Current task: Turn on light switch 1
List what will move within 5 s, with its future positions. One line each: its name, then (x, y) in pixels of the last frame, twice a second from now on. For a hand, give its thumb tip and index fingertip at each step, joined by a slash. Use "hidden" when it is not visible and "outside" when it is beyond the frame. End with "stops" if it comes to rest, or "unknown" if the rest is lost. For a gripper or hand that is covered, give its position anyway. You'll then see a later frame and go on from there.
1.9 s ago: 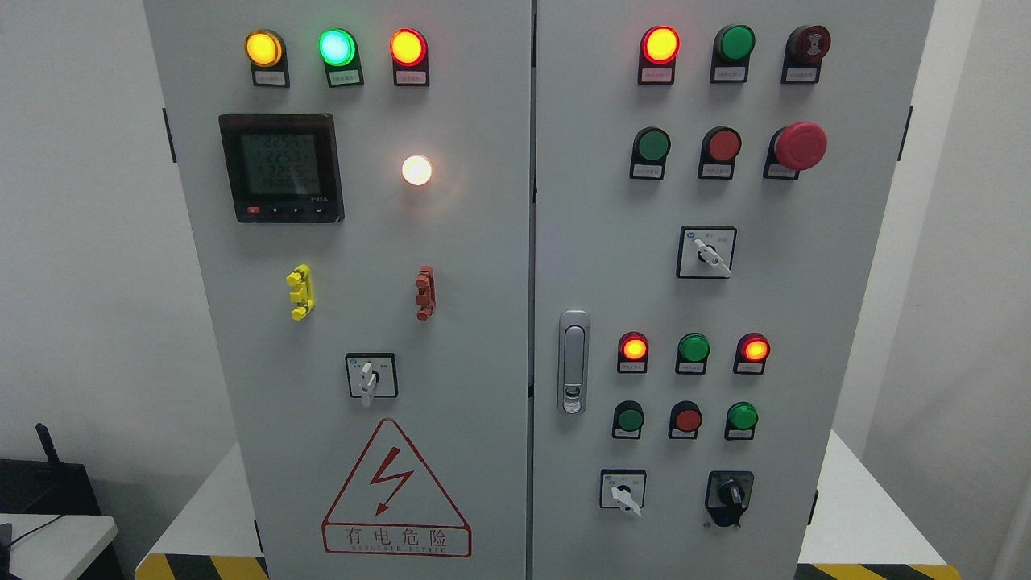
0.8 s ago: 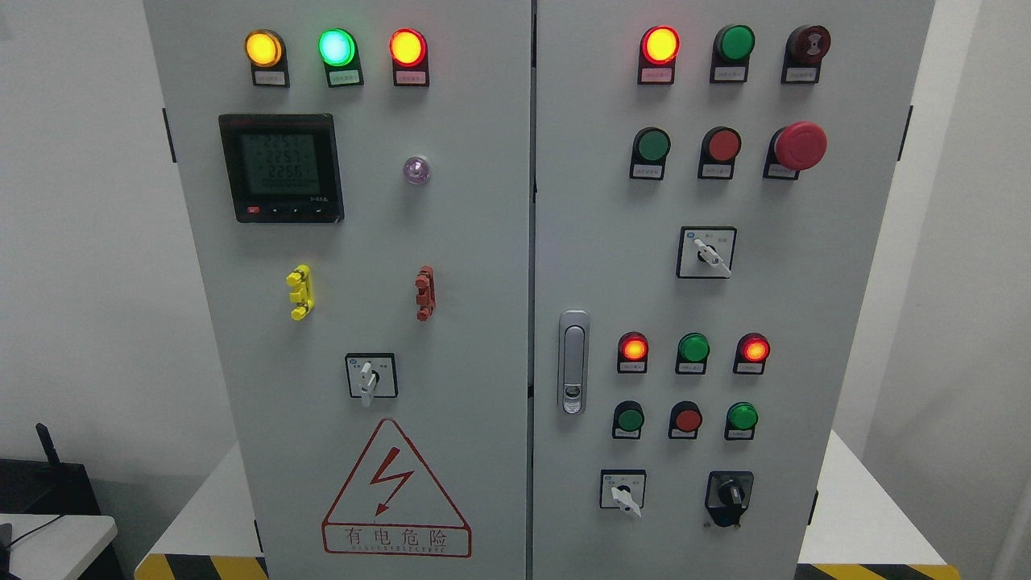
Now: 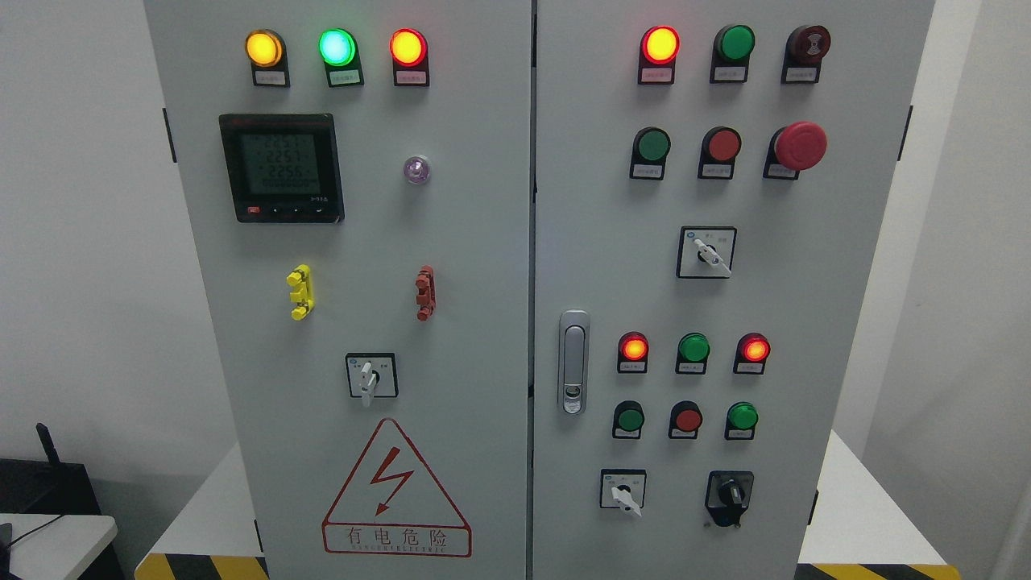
grey robot hand: outside outside outside outside outside (89, 578)/(101, 565) (155, 521)/(167, 502) (251, 475)/(248, 466) (307, 441)/(296, 440) (355, 411)/(337, 417) (369, 392)/(347, 405)

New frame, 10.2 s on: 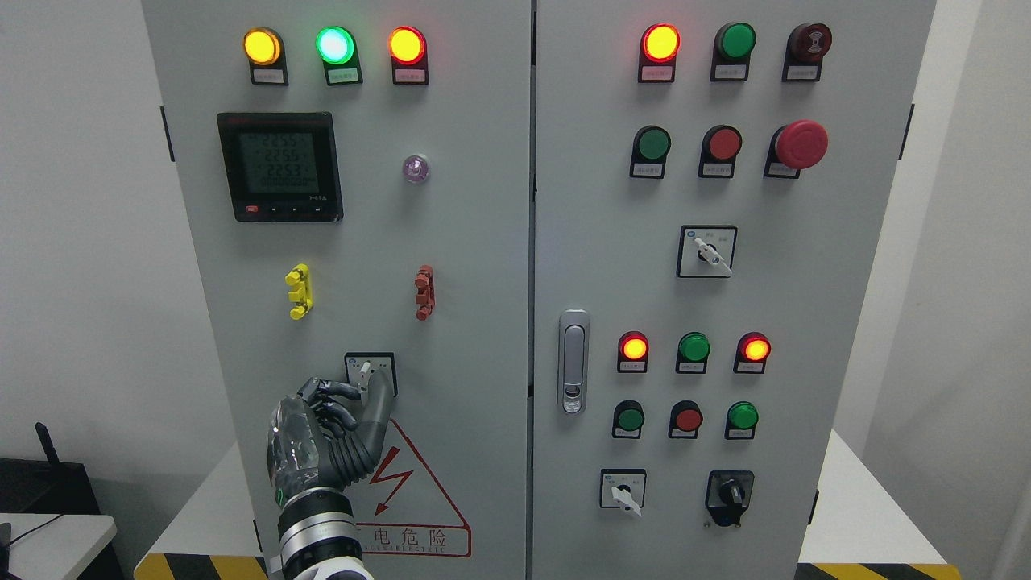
grey robot hand: (379, 371)/(361, 393) (375, 368)/(361, 392) (374, 368)/(361, 394) (368, 368)/(359, 393) (360, 368)/(357, 389) (351, 367)/(357, 388) (370, 366)/(361, 393) (377, 368)/(363, 398) (380, 372)/(365, 402) (383, 383)/(369, 406) (334, 456)/(320, 451)

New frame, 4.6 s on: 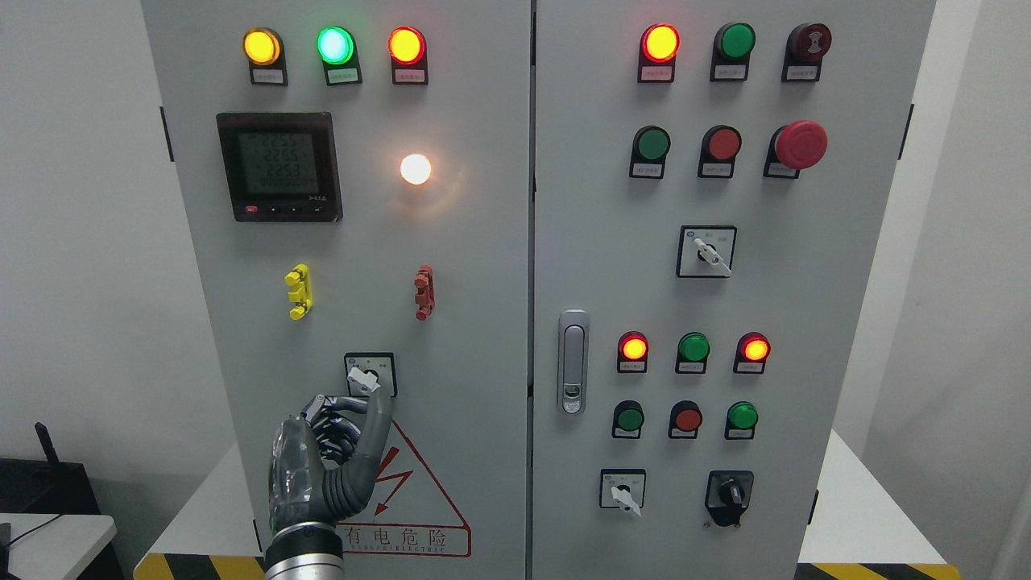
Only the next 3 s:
grey robot hand: (382, 388)/(367, 408) (321, 475)/(306, 463) (260, 562)/(245, 519) outside outside outside outside

